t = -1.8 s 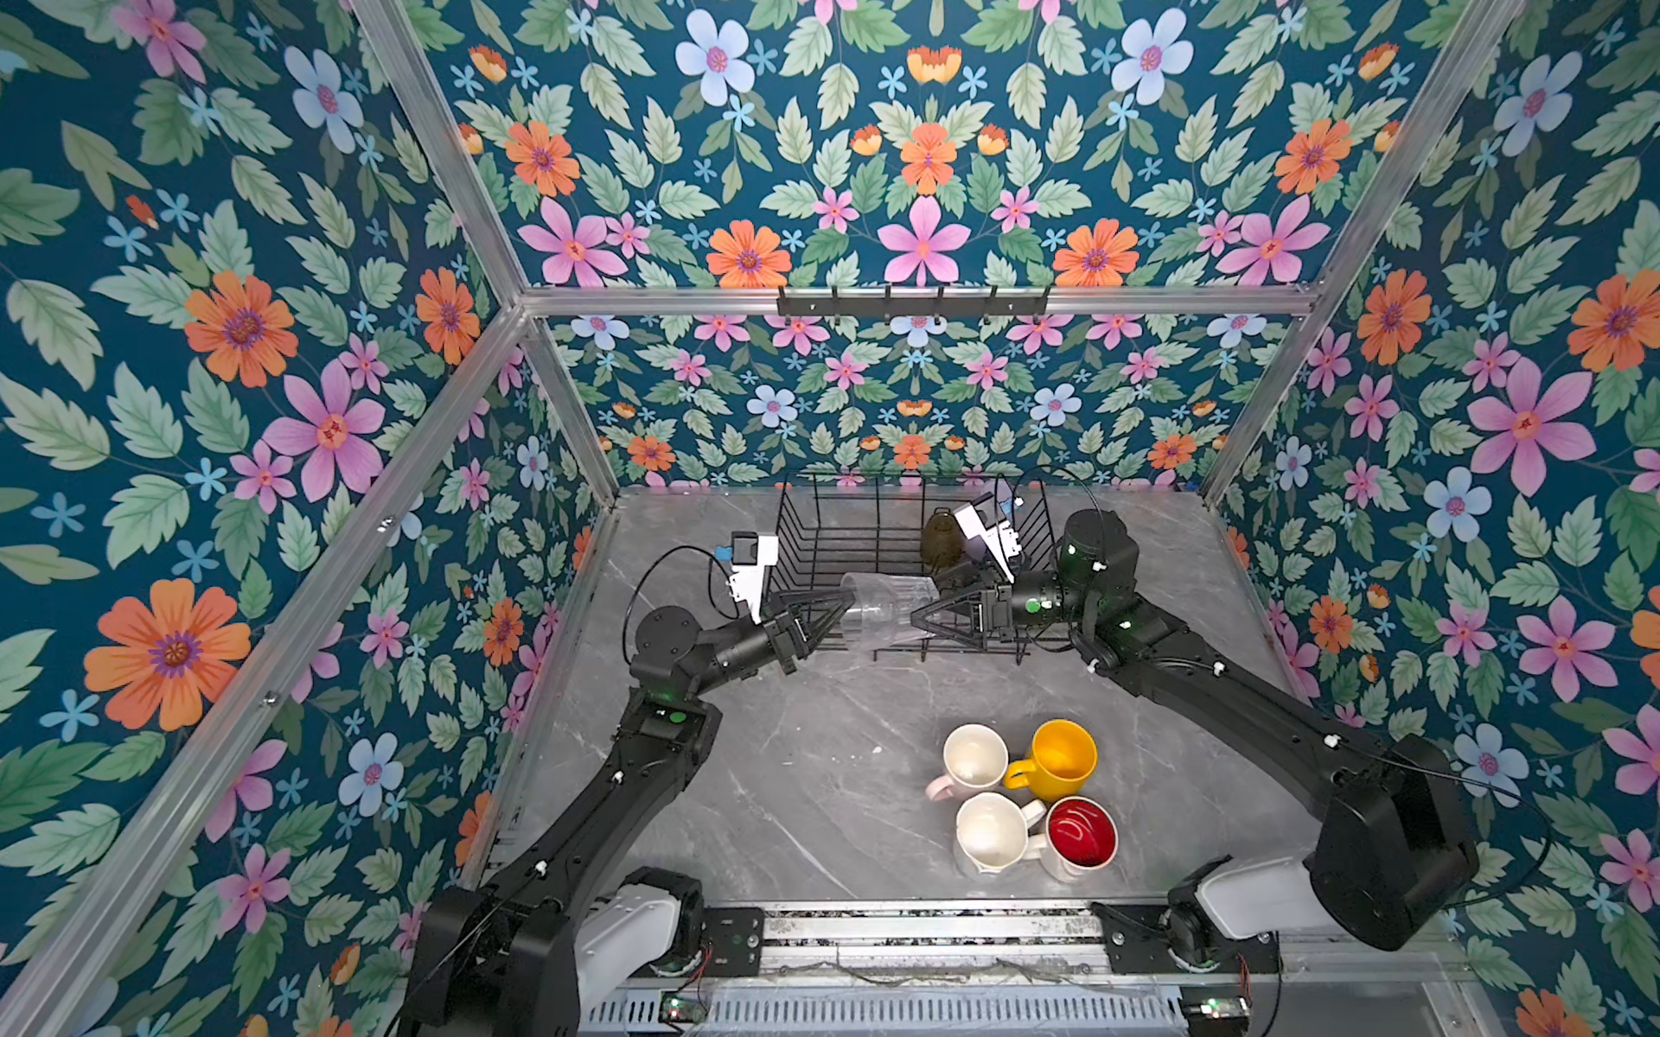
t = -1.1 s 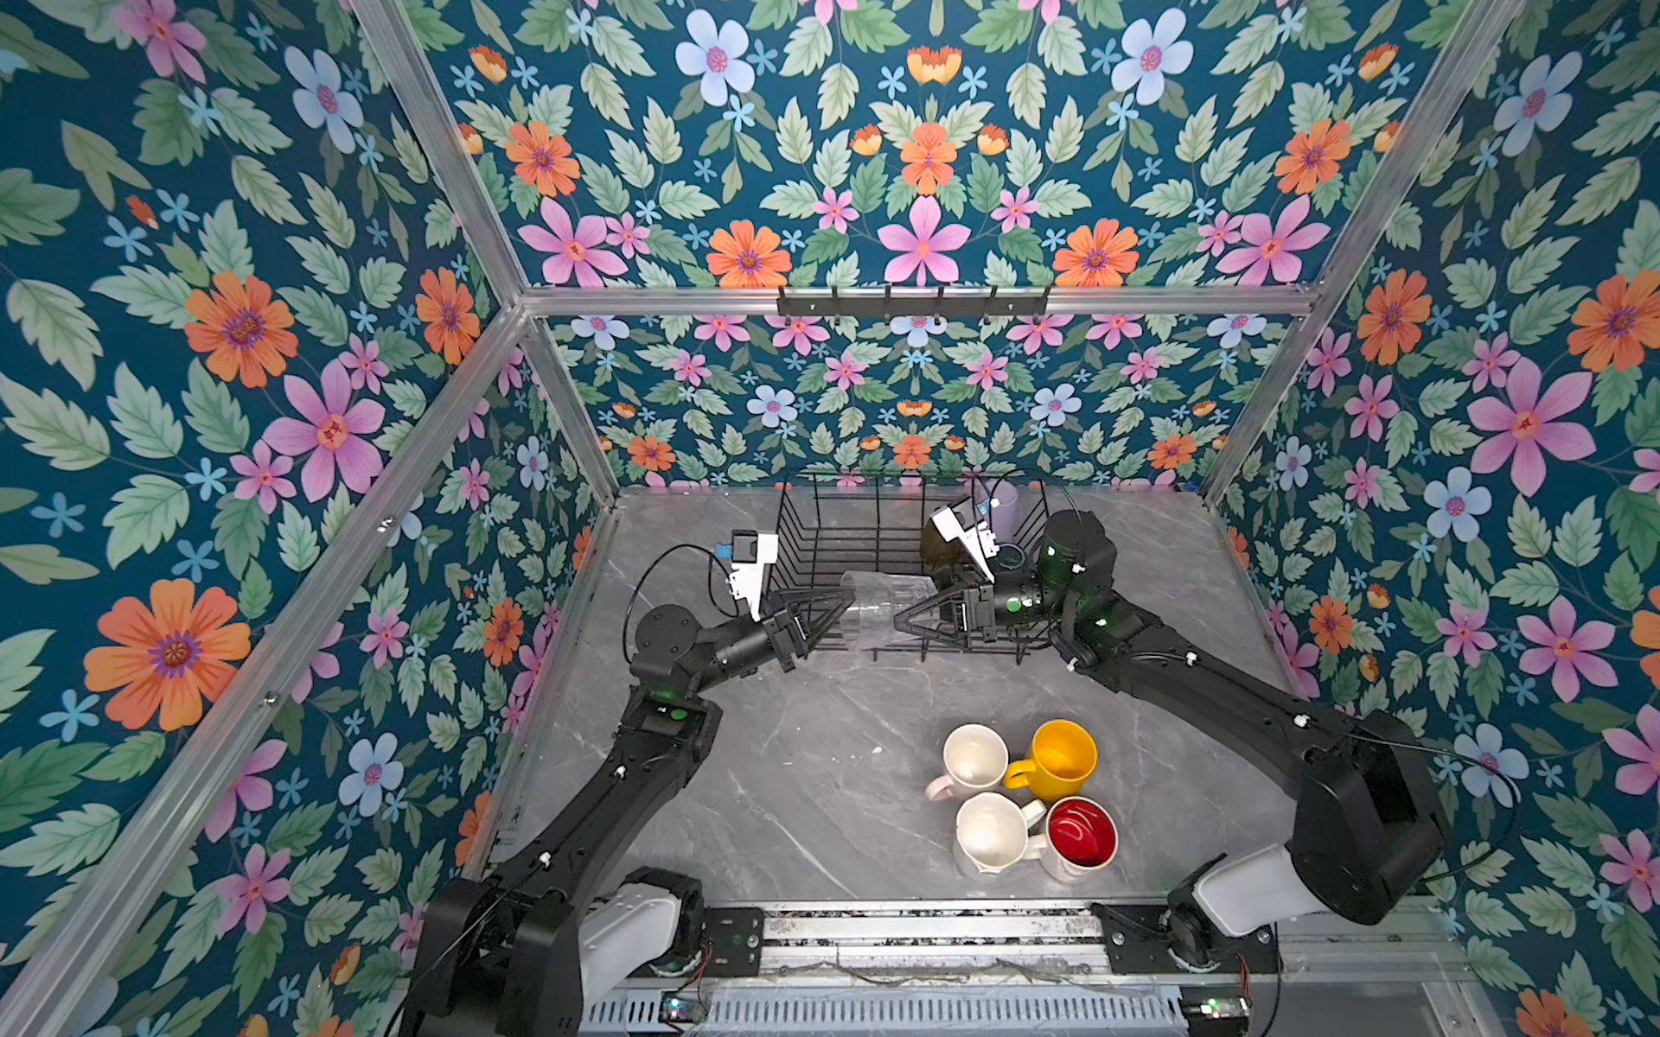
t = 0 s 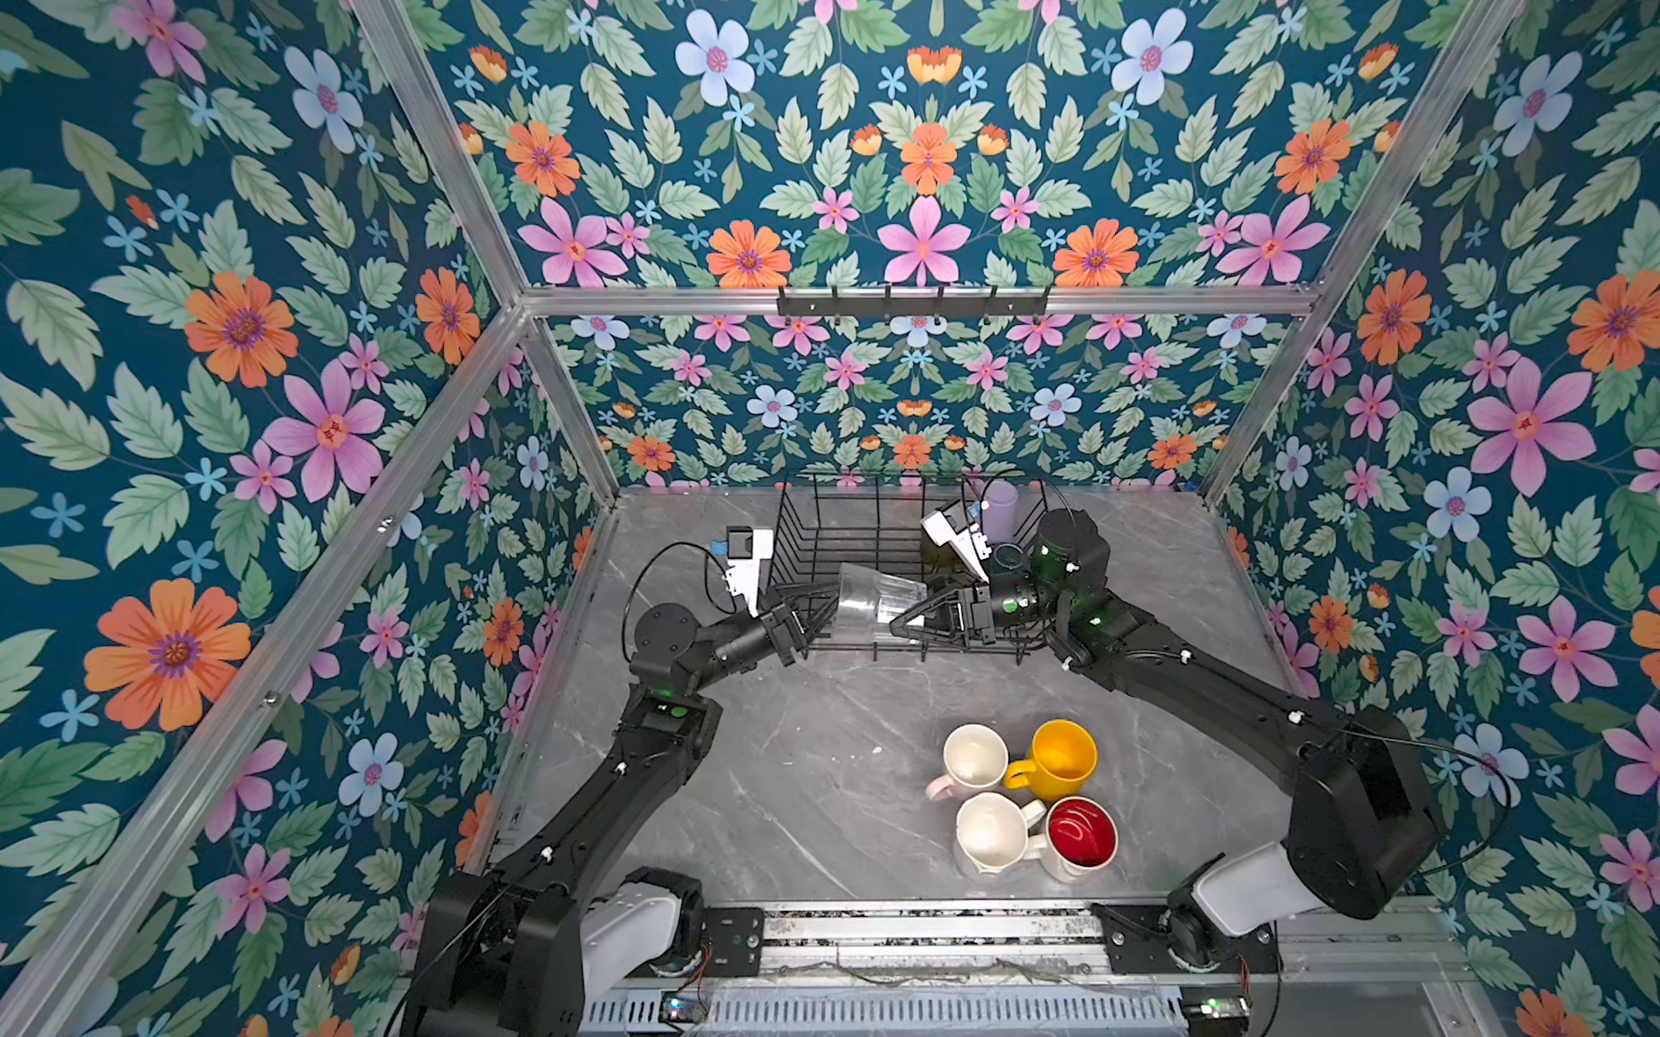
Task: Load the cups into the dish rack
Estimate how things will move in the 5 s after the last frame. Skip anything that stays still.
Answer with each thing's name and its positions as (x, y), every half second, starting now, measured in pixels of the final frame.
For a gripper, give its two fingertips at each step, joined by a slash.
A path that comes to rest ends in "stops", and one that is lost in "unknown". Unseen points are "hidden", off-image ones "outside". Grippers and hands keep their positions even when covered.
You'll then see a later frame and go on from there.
clear glass tumbler: (882, 599) (881, 597) (879, 588) (934, 562) (956, 558) (952, 553) (948, 552) (945, 559) (942, 566) stops
robot's left gripper: (848, 585)/(849, 586) (846, 587)/(847, 588) (832, 575)/(853, 591) (756, 571)/(808, 576) (673, 609)/(736, 590) stops
robot's right gripper: (892, 623)/(886, 611) (893, 624)/(887, 613) (893, 604)/(895, 596) (943, 584)/(967, 575) (959, 570)/(998, 562) (952, 566)/(992, 555) (945, 566)/(983, 553) (941, 572)/(978, 558) (938, 577)/(974, 563) (935, 580)/(973, 564) (929, 588)/(971, 571)

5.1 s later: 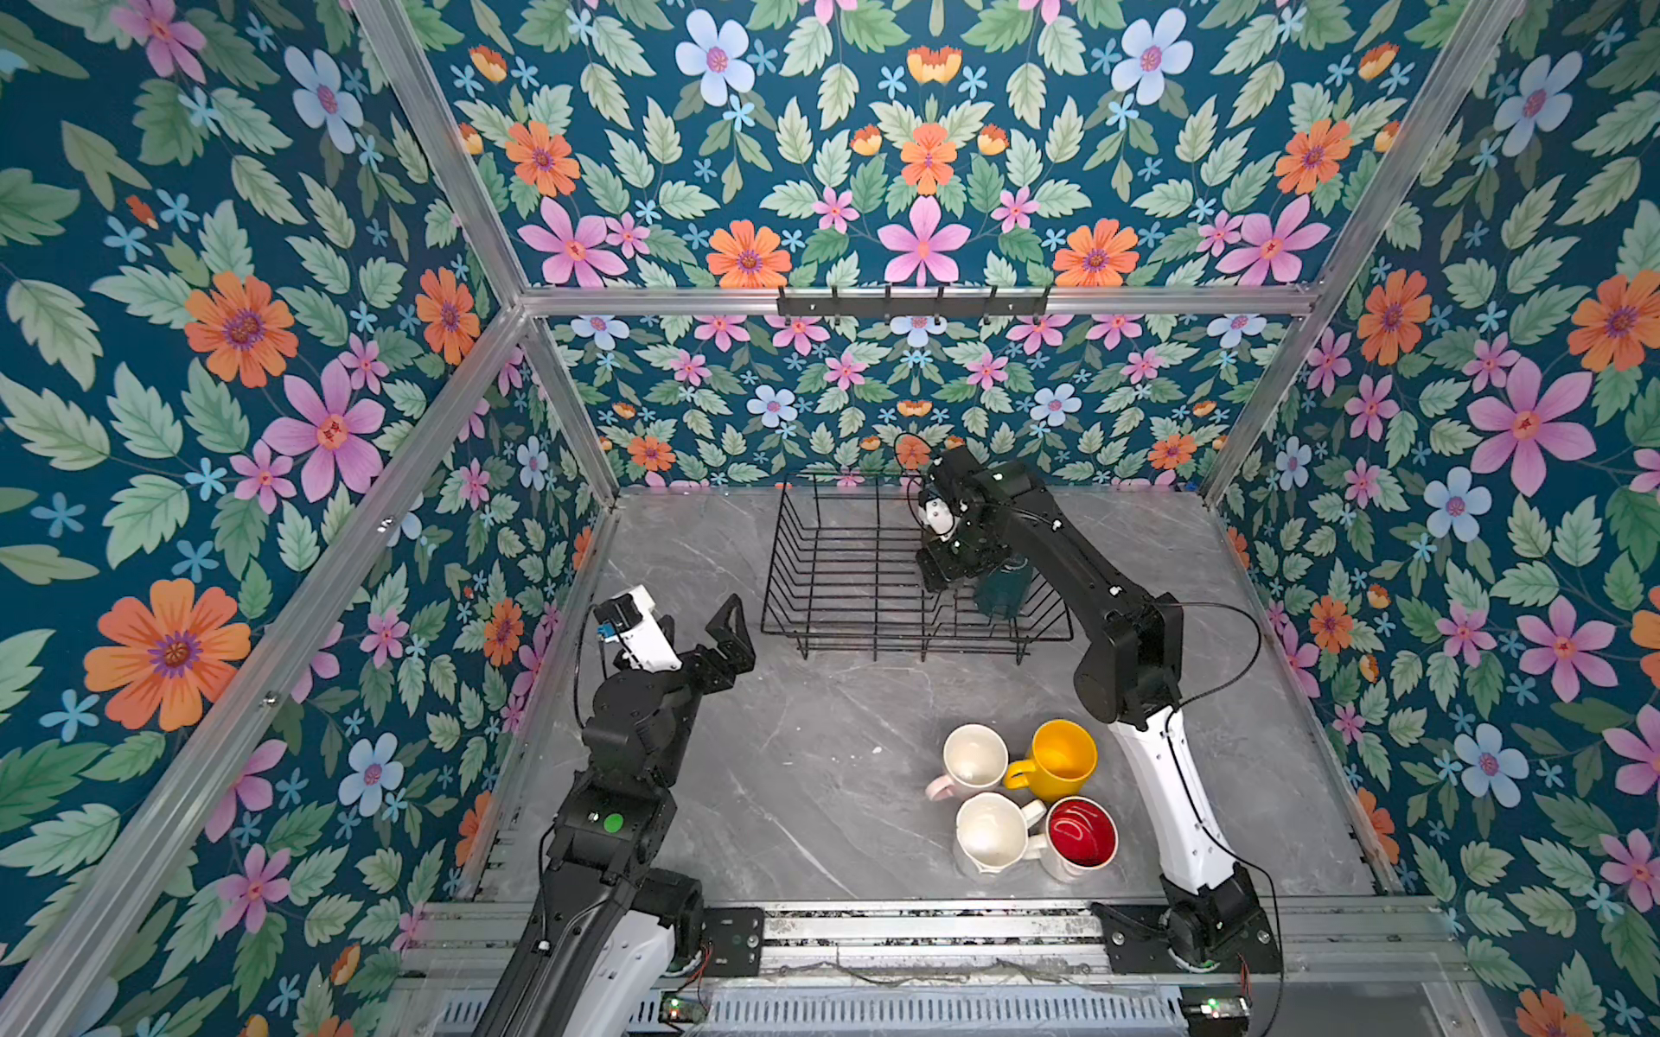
robot's left gripper: (672, 618)/(737, 599) (672, 617)/(736, 598) (672, 617)/(737, 598) (672, 617)/(736, 598) (674, 619)/(738, 600) (694, 613)/(756, 599) (818, 634)/(865, 643) (892, 687)/(930, 705) (923, 709)/(957, 734) (940, 727)/(969, 752) (939, 734)/(962, 754)
robot's right gripper: (930, 588)/(971, 570) (936, 578)/(970, 564) (937, 577)/(973, 561) (930, 550)/(970, 535) (955, 586)/(1005, 574) (978, 592)/(1029, 587) (980, 587)/(1032, 583) (991, 586)/(1045, 585) (1008, 592)/(1066, 595) stops

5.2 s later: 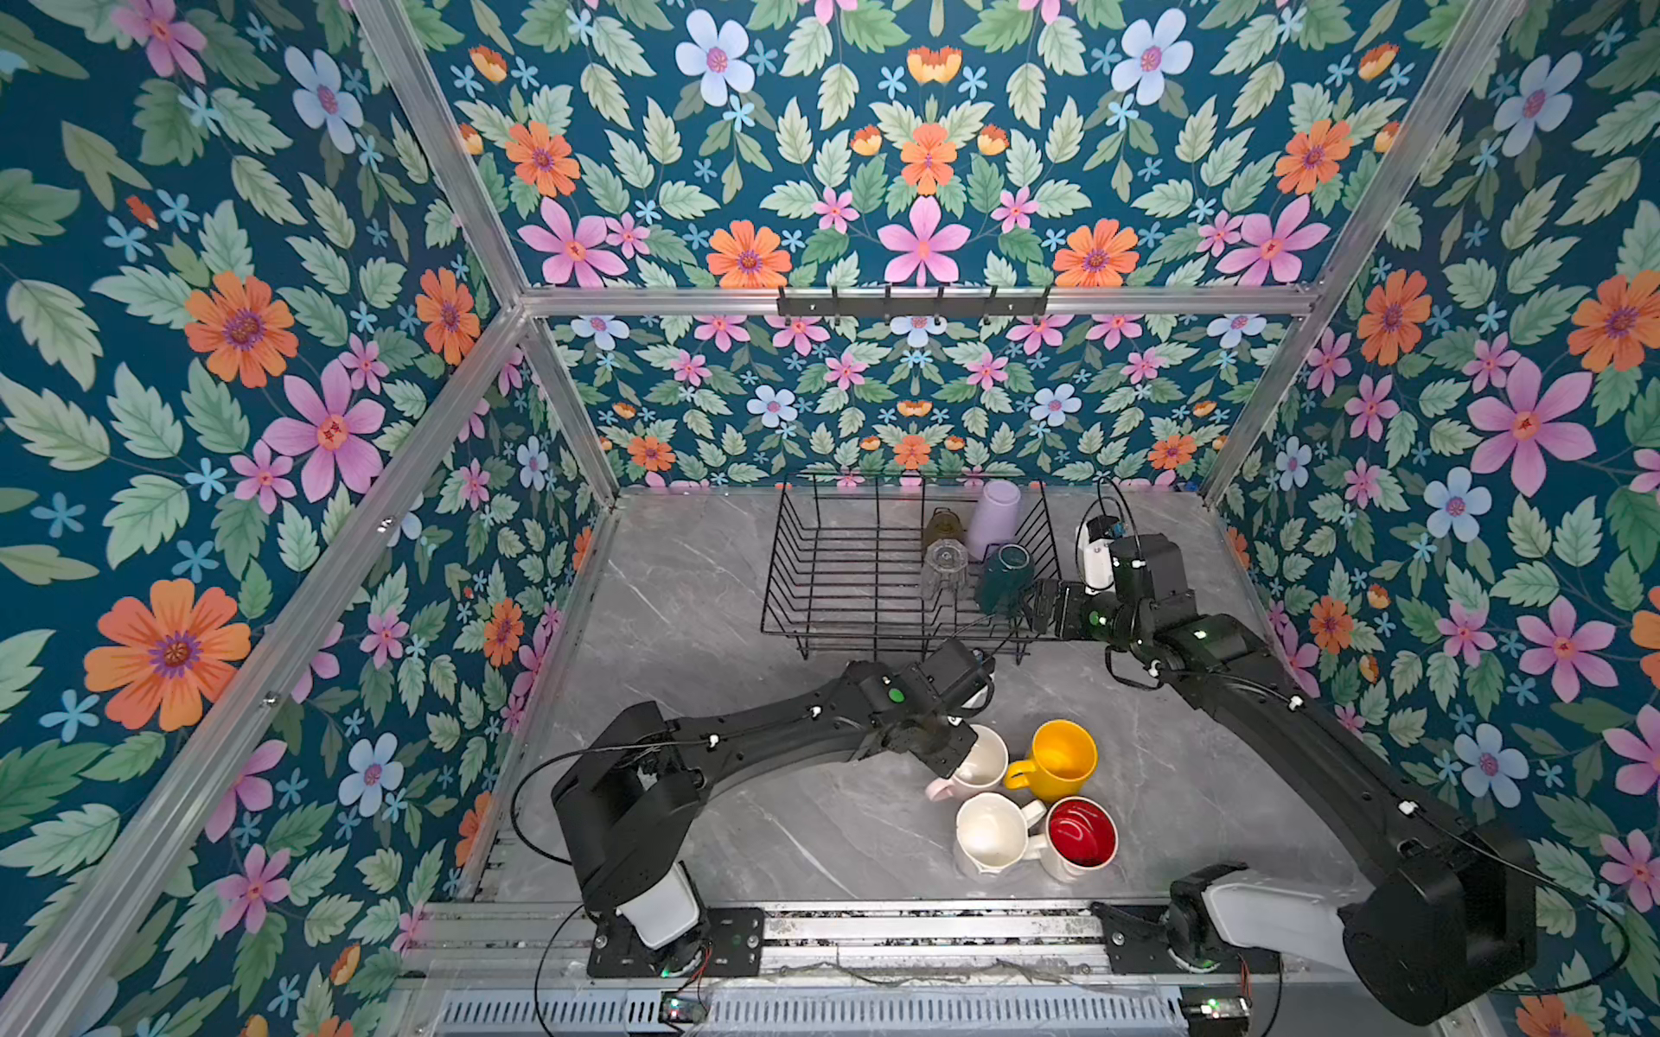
pale pink mug: (970, 762) (965, 762) (919, 728) (860, 672) (863, 638) (884, 626) stops
robot's left gripper: (943, 737)/(960, 751) (948, 742)/(951, 744) (911, 718)/(914, 720) (824, 657)/(827, 658) (825, 619)/(827, 619) (846, 611)/(847, 611) stops
robot's right gripper: (1019, 597)/(1077, 602) (1020, 598)/(1078, 603) (1017, 594)/(1075, 599) (1003, 588)/(1056, 590) (976, 588)/(1007, 583) (952, 594)/(962, 578) (919, 618)/(918, 592) (893, 624)/(890, 599) (876, 629)/(870, 605) stops

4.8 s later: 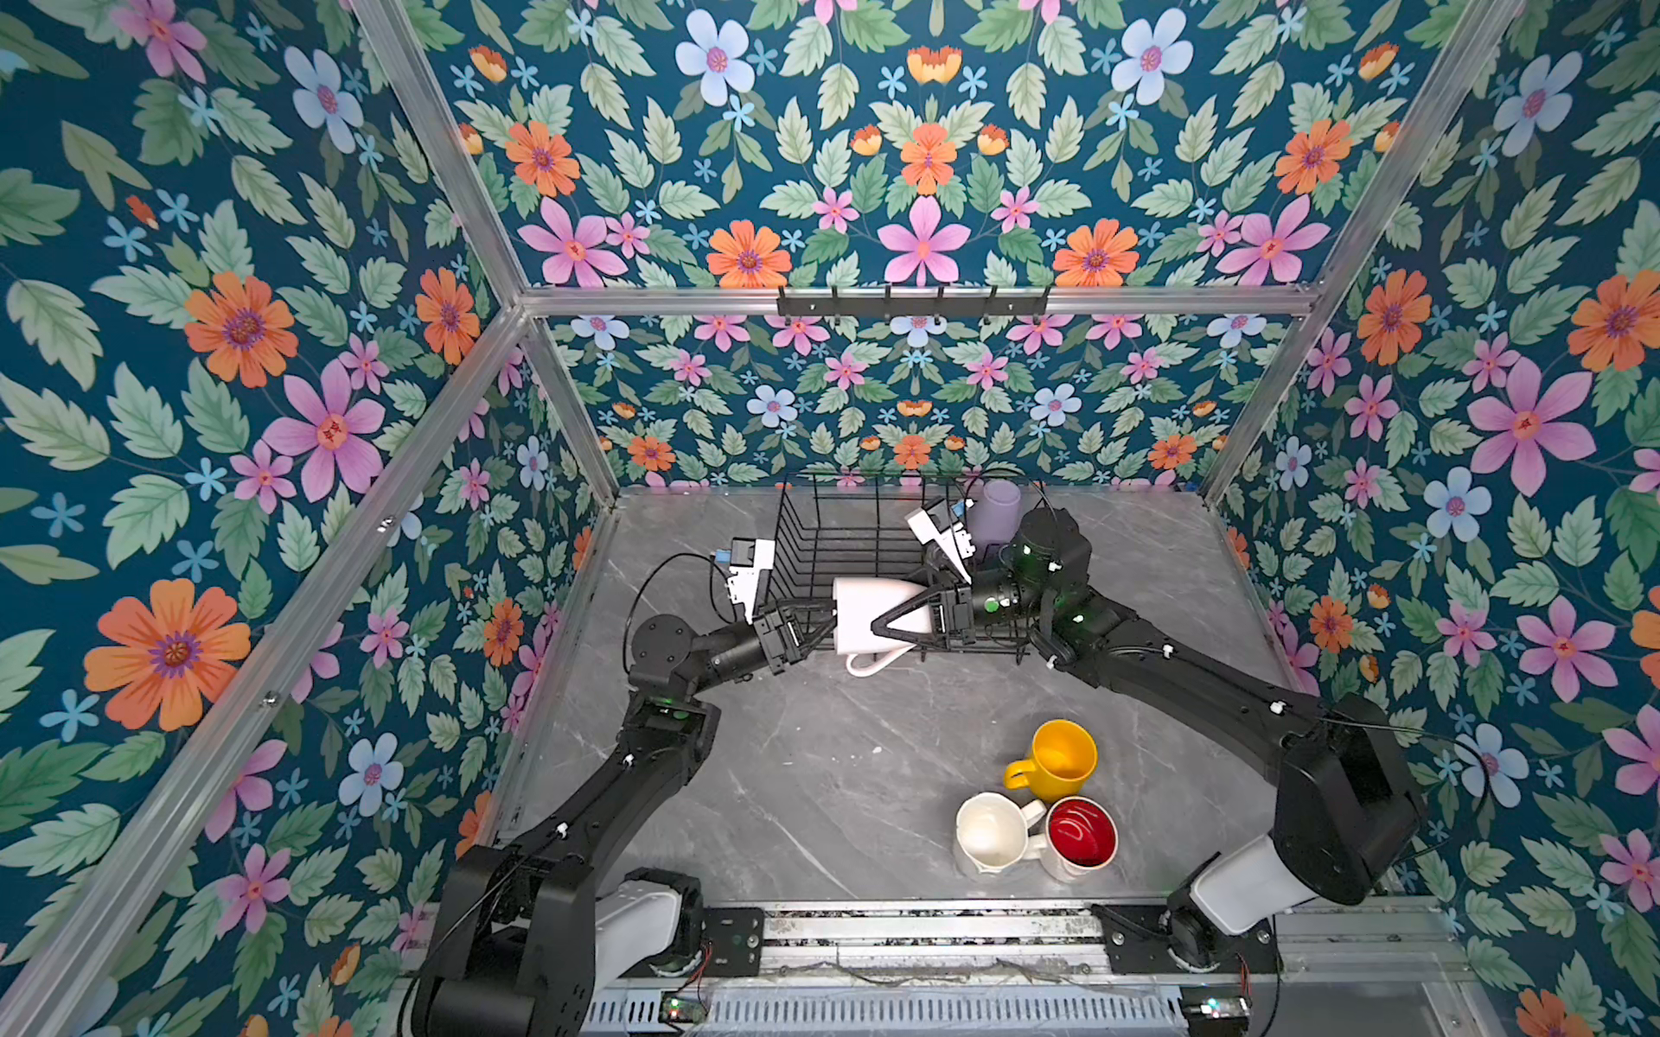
clear glass tumbler: (942, 573) hidden hidden (942, 573) (942, 573) (942, 573) (942, 573) (942, 573) (949, 581) (961, 598) (973, 614)
pale pink mug: (882, 622) (888, 611) (895, 599) (914, 555) (909, 541) (911, 539) (913, 539) (916, 544) (916, 550) (914, 560) (913, 570)
black wire dish rack: (916, 568) (916, 568) (916, 568) (916, 568) (916, 568) (916, 568) (916, 568) (916, 568) (923, 576) (934, 590) (944, 604)
olive green cup: (944, 537) (944, 537) (944, 537) hidden hidden hidden hidden hidden hidden hidden (967, 570)
lavender cup: (993, 518) (993, 518) (993, 518) (993, 518) (993, 518) (993, 518) (993, 518) (993, 518) hidden hidden (1019, 550)
dark teal cup: (1001, 578) (1001, 578) (1001, 578) (1001, 578) (1001, 578) (1001, 578) (1001, 578) (1001, 578) (1009, 583) (1023, 601) (1037, 620)
robot's left gripper: (847, 603)/(848, 603) (841, 600)/(842, 600) (822, 587)/(830, 596) (724, 584)/(774, 575) (676, 627)/(736, 605) (729, 608)/(765, 600) (745, 611)/(772, 606) (765, 615)/(774, 613) (773, 626)/(776, 625) (788, 653)/(791, 652) (794, 669)/(796, 669)
robot's right gripper: (874, 624)/(868, 605) (872, 617)/(869, 601) (886, 595)/(892, 585) (901, 549)/(931, 543) (894, 536)/(934, 527) (892, 534)/(933, 522) (894, 540)/(935, 528) (895, 544)/(936, 531) (896, 550)/(937, 537) (896, 553)/(938, 536) (894, 572)/(935, 551)

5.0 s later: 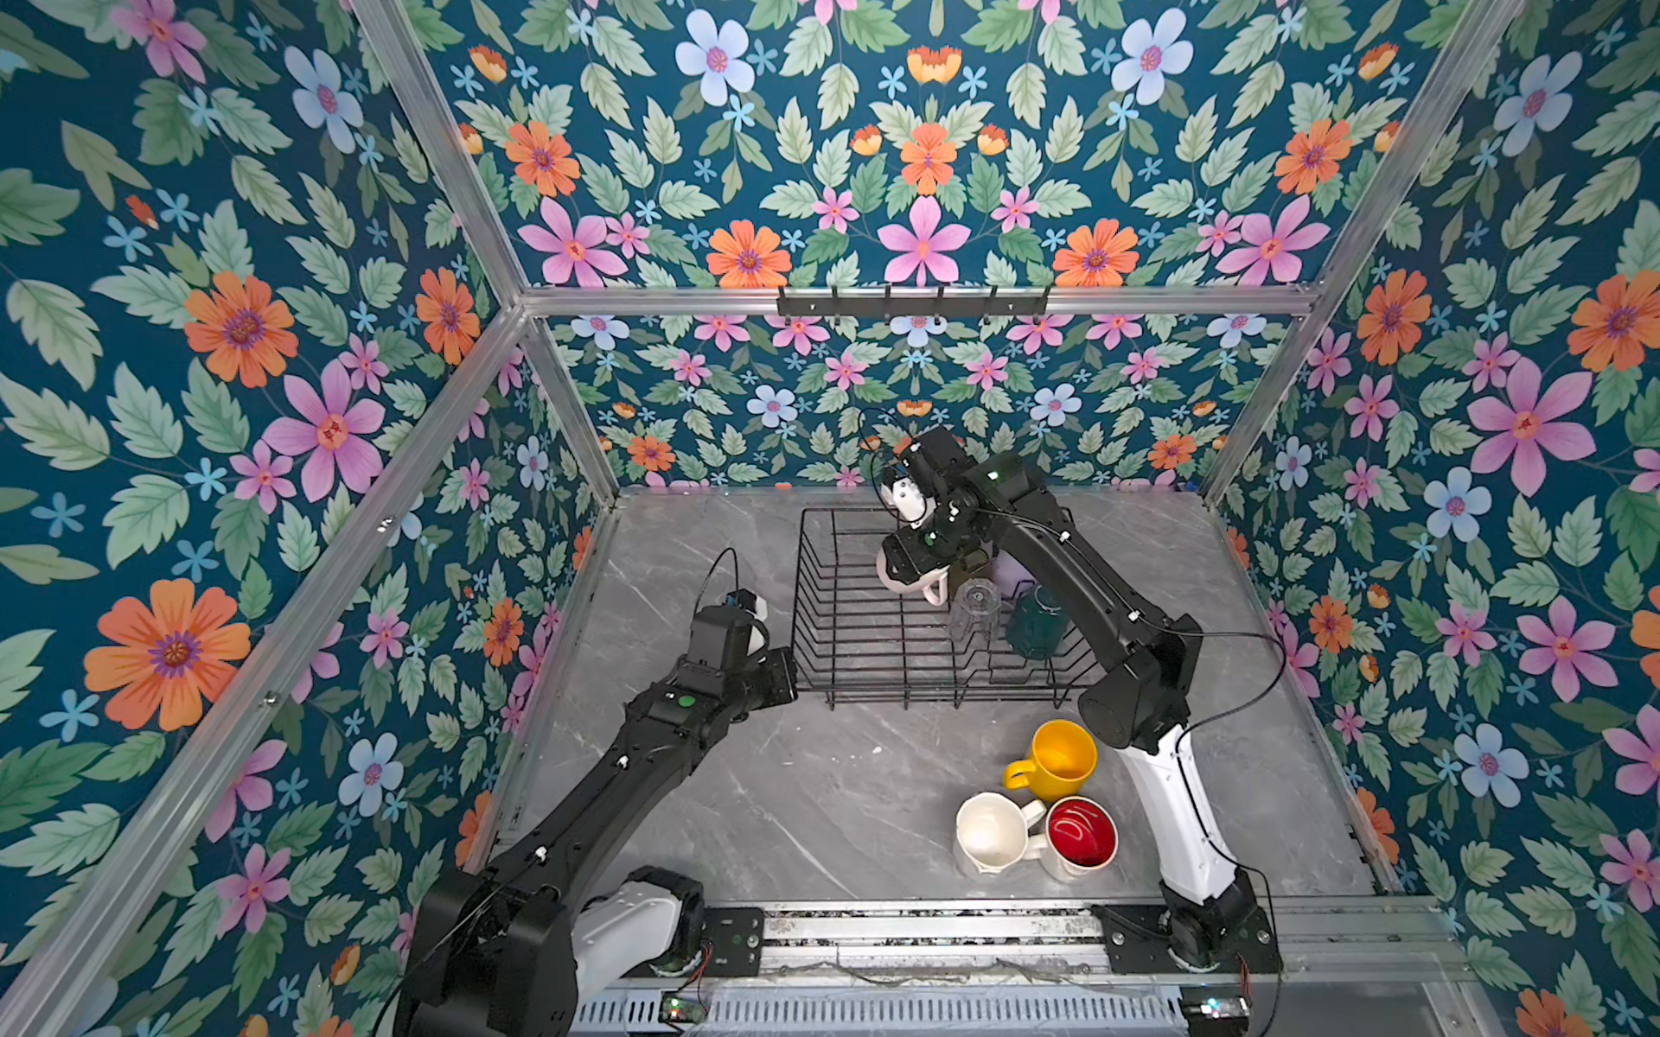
robot's left gripper: (794, 669)/(796, 669) (794, 672)/(796, 672) (793, 673)/(798, 672) (775, 670)/(815, 663) (756, 663)/(810, 654) (735, 649)/(793, 639) (746, 625)/(798, 620) (857, 665)/(900, 681) (932, 727)/(970, 758) (954, 769)/(988, 804) (951, 789)/(978, 819)
robot's right gripper: (894, 572)/(935, 551) (898, 587)/(936, 564) (896, 596)/(933, 572) (895, 602)/(931, 579) (888, 604)/(930, 578) (884, 585)/(929, 558) (916, 567)/(968, 552) (1015, 558)/(1057, 577) (1031, 566)/(1074, 587) (1040, 573)/(1086, 593) (1044, 577)/(1091, 597)

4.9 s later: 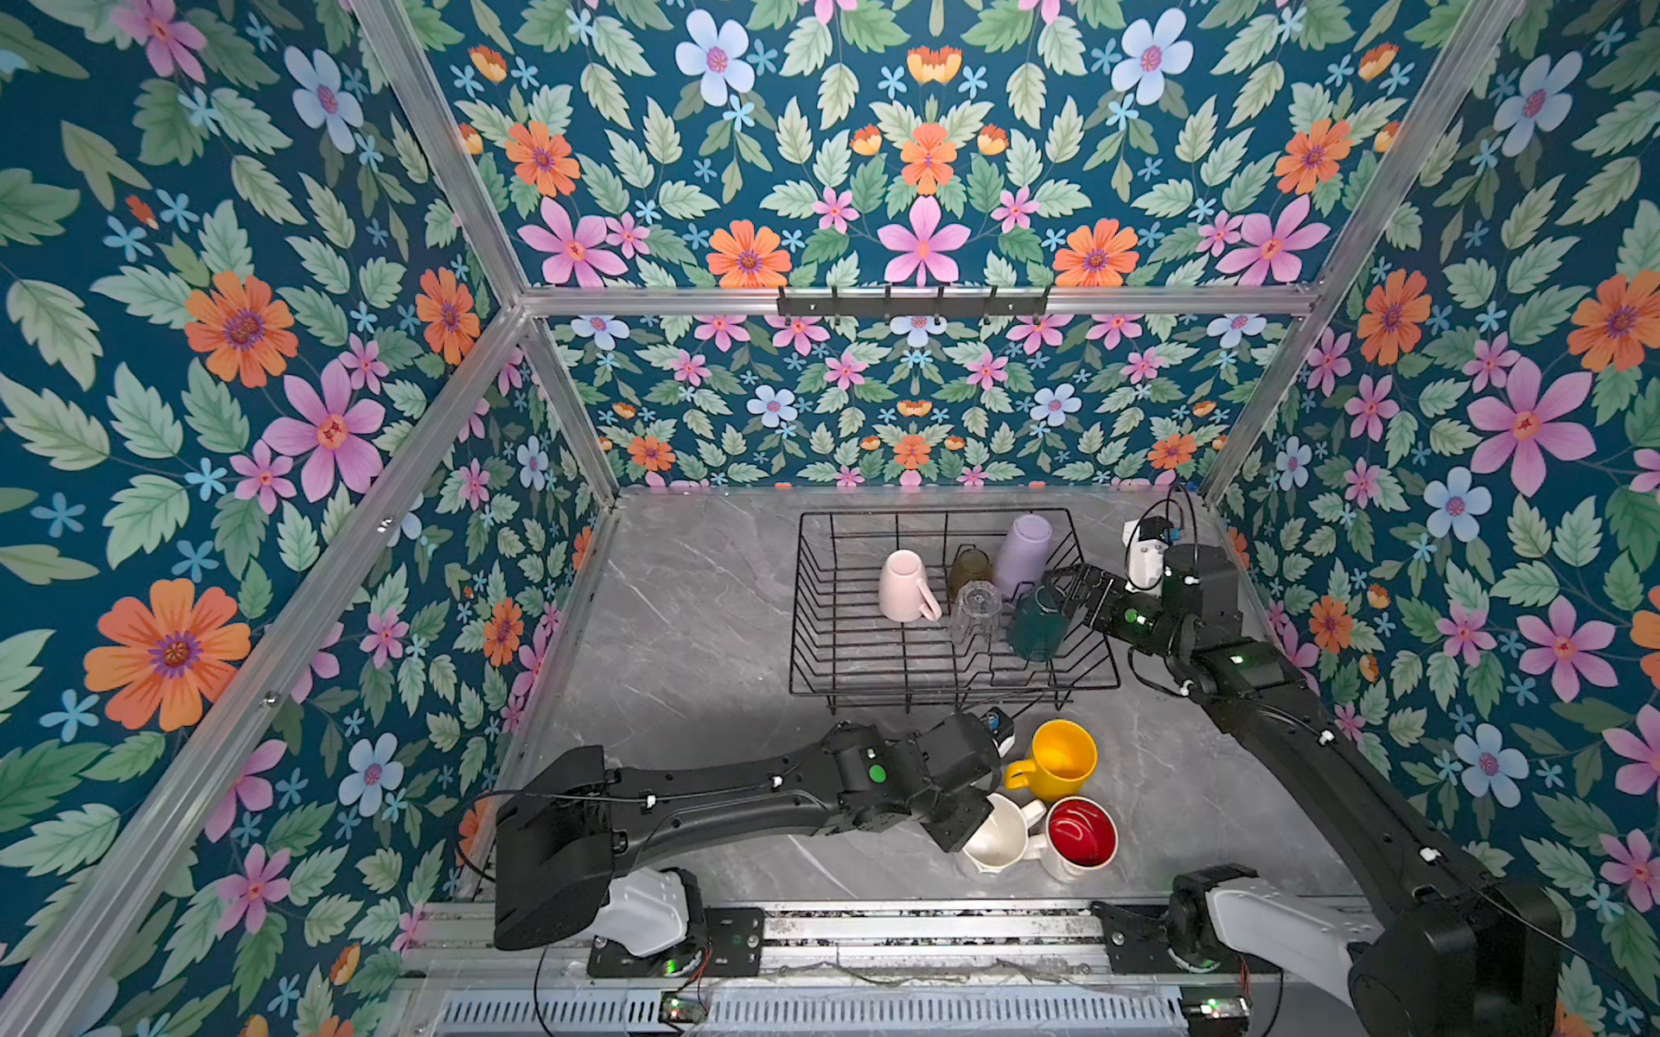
white mug: (993, 832) (993, 832) (988, 830) (941, 762) (875, 640) (873, 611) (891, 618) stops
robot's left gripper: (954, 788)/(983, 820) (959, 795)/(971, 809) (960, 799)/(962, 802) (912, 743)/(915, 745) (835, 631)/(838, 632) (835, 608)/(837, 608) (849, 610)/(850, 611) stops
robot's right gripper: (1044, 576)/(1091, 596) (1048, 581)/(1096, 600) (1048, 581)/(1096, 601) (1044, 577)/(1091, 596) (1027, 573)/(1066, 585) (999, 581)/(1016, 577) (960, 607)/(963, 582) (942, 631)/(935, 592) (915, 646)/(903, 604) (895, 650)/(885, 611) (888, 639)/(880, 607)

